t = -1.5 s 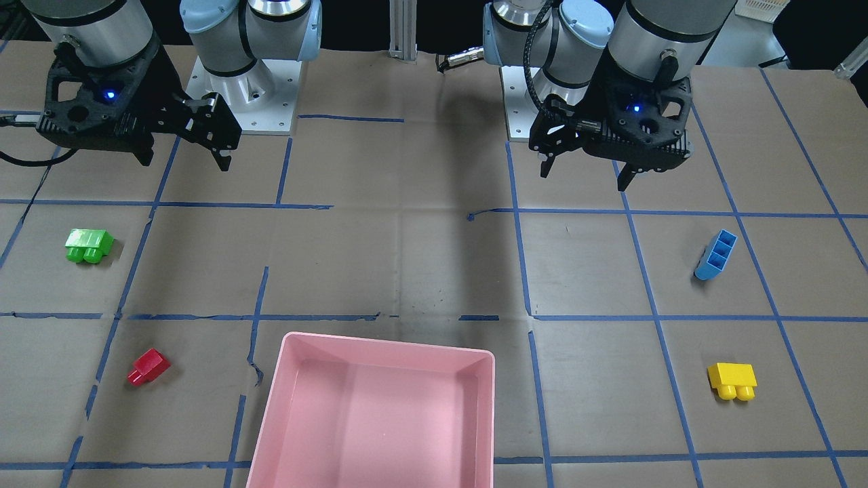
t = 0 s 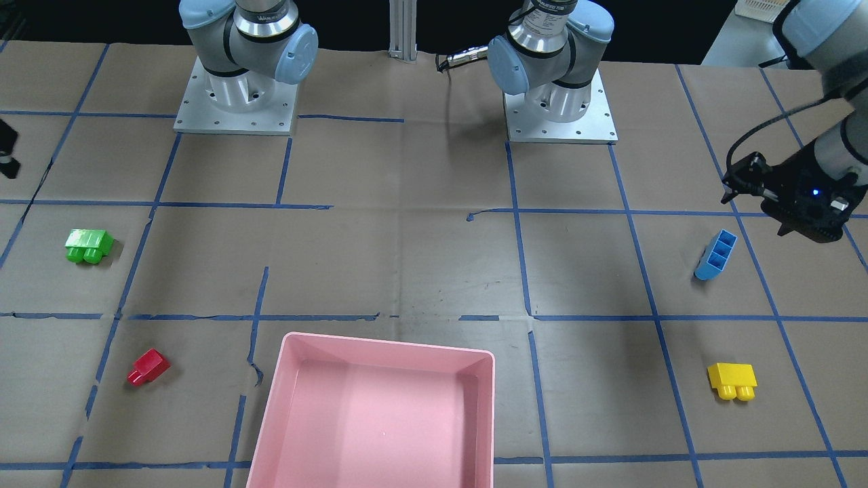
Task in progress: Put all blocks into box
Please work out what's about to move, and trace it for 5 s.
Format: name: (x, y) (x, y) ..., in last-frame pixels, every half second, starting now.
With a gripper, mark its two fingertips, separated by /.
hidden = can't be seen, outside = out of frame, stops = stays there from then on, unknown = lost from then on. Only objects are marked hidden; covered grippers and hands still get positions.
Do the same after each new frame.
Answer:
blue block: (716, 255) (716, 255) (716, 258) (715, 269) (714, 280) (660, 314) (562, 369) (484, 413) (432, 442) (419, 436) (415, 434)
green block: (88, 245) (88, 245) (88, 245) (88, 245) (88, 245) (88, 246) (88, 247) (58, 250) (2, 256) (1, 269) (101, 311)
robot's left gripper: (772, 230)/(720, 201) (757, 267)/(713, 239) (730, 274)/(692, 248) (714, 269)/(696, 257) (721, 278)/(705, 266) (696, 314)/(679, 297) (602, 370)/(587, 348) (471, 438)/(463, 413) (451, 463)/(440, 426) (563, 456)/(532, 395) (699, 405)/(665, 346)
robot's right gripper: (17, 174)/outside outside (18, 223)/outside (76, 240)/(28, 234) (101, 249)/(54, 246) (110, 250)/(64, 249) (111, 250)/(72, 249) (85, 256)/(50, 255) outside outside (106, 316)/(47, 316)

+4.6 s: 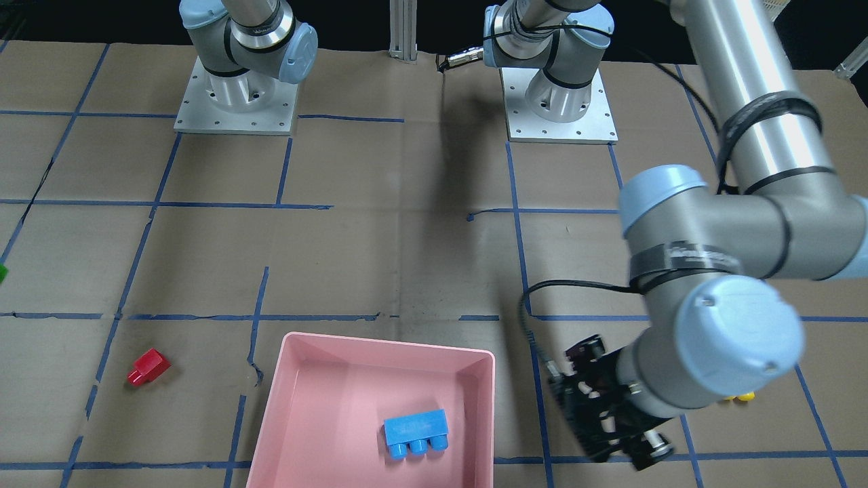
green block: (0, 272) (136, 324) (234, 364) (310, 397) (346, 414) (353, 419) stops
yellow block: (732, 381) (732, 381) (732, 381) (732, 381) (732, 378) (731, 375) (729, 379) (655, 401) (571, 425) (526, 431) (481, 438)
robot's left gripper: (609, 443)/(574, 382) (717, 395)/(689, 337) (762, 396)/(747, 340) (746, 396)/(735, 346) (743, 398)/(731, 353) (735, 394)/(730, 373) (733, 395)/(731, 386) (685, 408)/(681, 397) (571, 442)/(568, 431) (459, 455)/(456, 444) (476, 431)/(459, 387)
robot's right gripper: outside (155, 325)/(97, 326) (303, 381)/(252, 380) (344, 412)/(300, 411) (362, 414)/(303, 410) (344, 376)/(279, 372) (234, 357)/(163, 345) (119, 369)/(57, 347) (95, 386)/(49, 351) (123, 401)/(91, 361) (145, 395)/(115, 357)

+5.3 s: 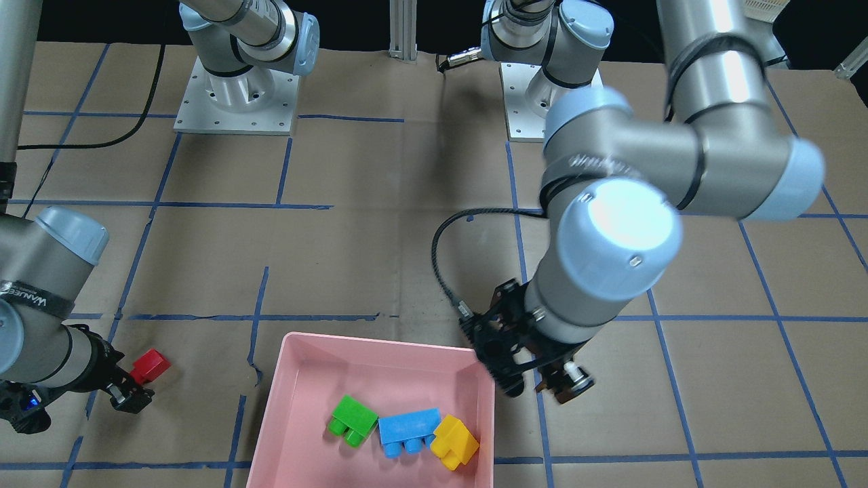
red block: (148, 366) (152, 368) (148, 374) (147, 388) (208, 398) (268, 409) (314, 424) (292, 455) stops
robot's left gripper: (538, 383)/(505, 336) (596, 290)/(538, 260) (606, 242)/(536, 233) (611, 230)/(540, 227) (619, 215)/(547, 213) stops
robot's right gripper: (149, 395)/(120, 359) (152, 389)/(139, 372) (146, 394)/(136, 382) (128, 408)/(114, 397) (228, 397)/(207, 389) (323, 417)/(302, 413) (341, 429)/(308, 422) (347, 430)/(290, 418) (307, 392)/(244, 380) (214, 286)/(145, 276) (227, 204)/(155, 199)

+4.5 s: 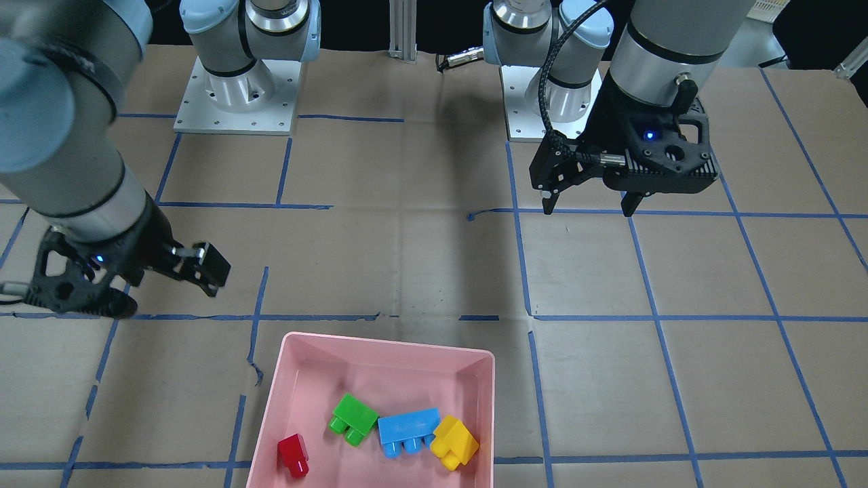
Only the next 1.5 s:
robot's right gripper: (219, 295)/(150, 285) (223, 209)/(150, 203) (243, 188)/(172, 185) (230, 190)/(158, 187)

